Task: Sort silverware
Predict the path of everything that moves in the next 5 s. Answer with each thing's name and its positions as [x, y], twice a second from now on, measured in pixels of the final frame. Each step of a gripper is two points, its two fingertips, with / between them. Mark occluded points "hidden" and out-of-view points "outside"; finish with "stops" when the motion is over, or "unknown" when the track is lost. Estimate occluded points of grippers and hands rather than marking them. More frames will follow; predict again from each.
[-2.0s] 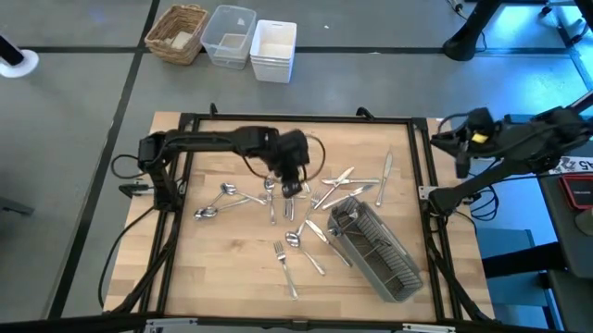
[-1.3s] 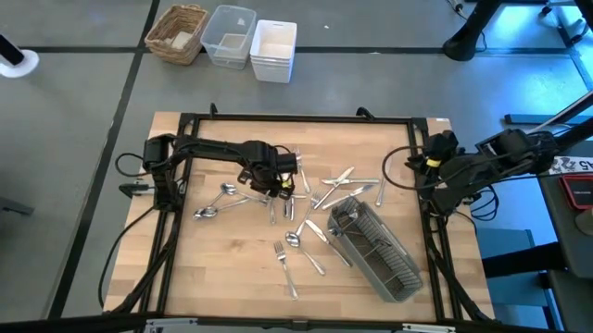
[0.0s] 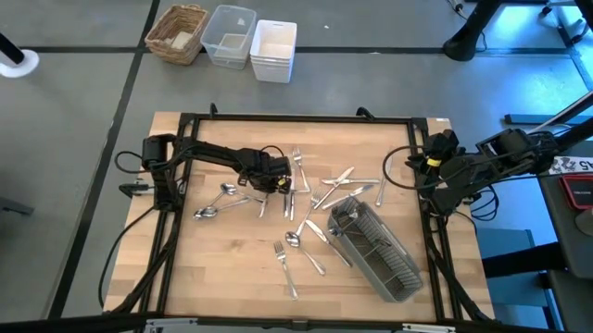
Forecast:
silver spoon: [267, 193] [270, 193] [285, 191] [316, 190] [319, 175] stops
robot's left gripper: [269, 188]/[270, 188] [274, 188]/[275, 188] [294, 184]/[294, 184] [326, 175]/[326, 175] [318, 177]/[318, 177] [314, 156]/[314, 156] [310, 181]/[310, 181] [315, 171]/[316, 176] [325, 152]/[324, 160] [327, 159]/[325, 166] [324, 165]/[320, 171]
robot's right gripper: [405, 163]/[408, 159] [405, 163]/[408, 159] [405, 163]/[408, 159] [405, 163]/[408, 159] [405, 164]/[408, 160] [405, 164]/[408, 160] [405, 169]/[407, 165] [405, 168]/[407, 165] [402, 170]/[405, 167] [393, 170]/[396, 168] [393, 170]/[395, 168]

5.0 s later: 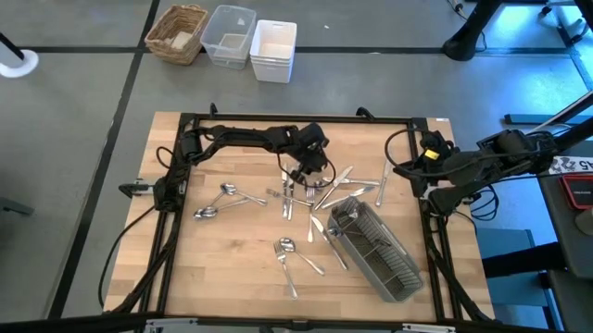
silver spoon: [319, 175] [319, 175] [317, 175] [313, 177] [306, 182] [307, 181] [311, 163] [331, 180] [355, 206] [372, 227] [373, 237]
silver table knife: [284, 190] [284, 190] [284, 190] [284, 190] [280, 190] [278, 190] [273, 194] stops
silver fork: [301, 169] [301, 169] [300, 170] [296, 170] [287, 171] [281, 172] [274, 170] stops
robot's left gripper: [324, 165]/[320, 171] [321, 169]/[317, 175] [317, 174]/[313, 179] [302, 183]/[300, 185] [305, 187]/[305, 188] [307, 189]/[307, 190] [308, 165]/[308, 165] [335, 165]/[335, 165] [368, 203]/[367, 204] [377, 225]/[377, 225] [373, 230]/[374, 236]

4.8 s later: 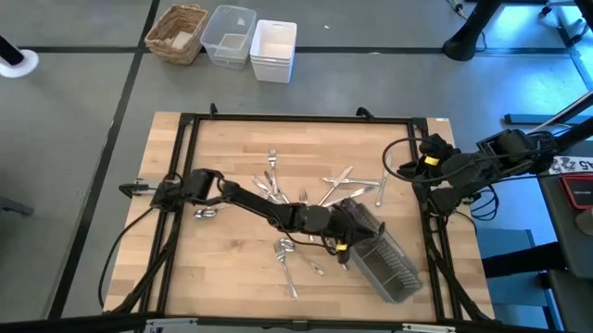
robot's left gripper: [374, 233]/[374, 235] [376, 225]/[376, 234] [357, 168]/[359, 179] [320, 140]/[320, 148] [309, 127]/[310, 134] [306, 122]/[307, 129] stops
robot's right gripper: [397, 172]/[399, 168] [399, 175]/[401, 172] [403, 169]/[406, 168] [391, 169]/[395, 170] [385, 176]/[389, 178] [386, 181]/[389, 182] [384, 177]/[388, 179] stops

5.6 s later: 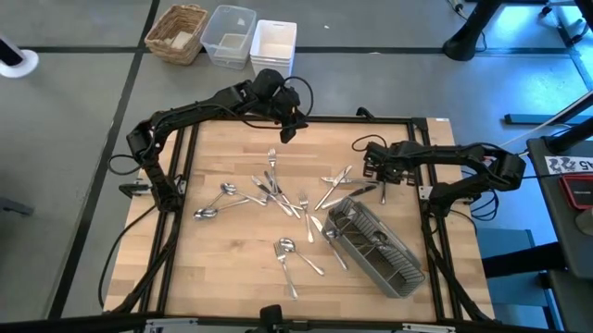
silver table knife: [384, 177] [380, 175] [377, 173] [373, 171] [373, 171] [373, 171] [373, 171] [373, 171] [369, 172] [365, 174] [366, 175]
silver table knife: [349, 181] [347, 181] [346, 181] [344, 180] [343, 180] [343, 180] [343, 180] [342, 180] [339, 180] stops
robot's right gripper: [383, 179]/[387, 180] [384, 181]/[386, 182] [384, 180]/[386, 180] [374, 172]/[375, 172] [370, 165]/[371, 165] [370, 166]/[375, 166] [370, 168]/[376, 168] [370, 171]/[371, 171] stops

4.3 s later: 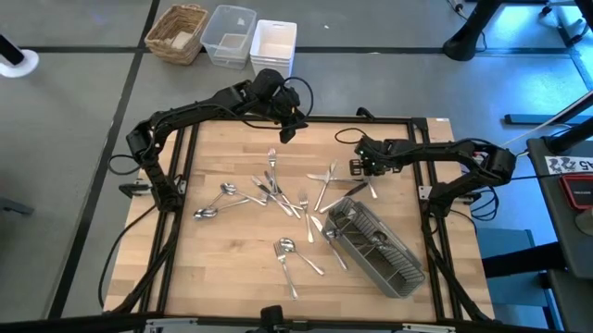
robot's left gripper: [306, 119]/[307, 126] [306, 119]/[307, 126] [306, 119]/[307, 126] [306, 119]/[307, 126] [308, 117]/[310, 124] [315, 136]/[317, 142] [326, 157]/[326, 163] [323, 180]/[326, 185] [321, 188]/[326, 192] [316, 184]/[320, 190] [314, 186]/[315, 187]
robot's right gripper: [366, 170]/[368, 170] [367, 170]/[368, 170] [363, 173]/[369, 172] [365, 174]/[372, 173] [358, 168]/[363, 167] [348, 160]/[353, 159] [365, 140]/[370, 137] [378, 97]/[384, 92] [375, 94]/[381, 89] [374, 98]/[381, 94] [377, 101]/[383, 96]

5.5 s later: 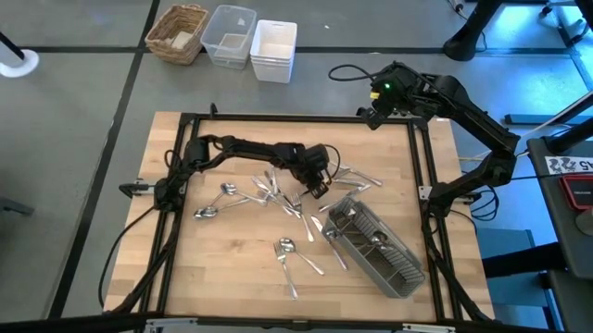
silver table knife: [327, 181] [337, 170] [347, 158] [358, 146] [365, 192] [387, 210] [386, 224] [388, 236] [390, 248] [393, 260] [396, 268]
robot's left gripper: [317, 187]/[318, 188] [320, 183]/[321, 184] [330, 176]/[330, 176] [355, 154]/[355, 154] [367, 196]/[366, 197] [382, 222]/[382, 224] [385, 234]/[385, 236] [397, 253]/[397, 256] [392, 254]/[393, 257] [390, 253]/[391, 262] [383, 223]/[384, 231]
robot's right gripper: [377, 101]/[383, 96] [380, 101]/[386, 96] [388, 100]/[394, 95] [400, 97]/[407, 93] [418, 95]/[425, 92] [441, 99]/[447, 96] [435, 99]/[442, 96] [429, 99]/[435, 96] [428, 99]/[434, 96] [428, 100]/[434, 96] [421, 113]/[427, 109]

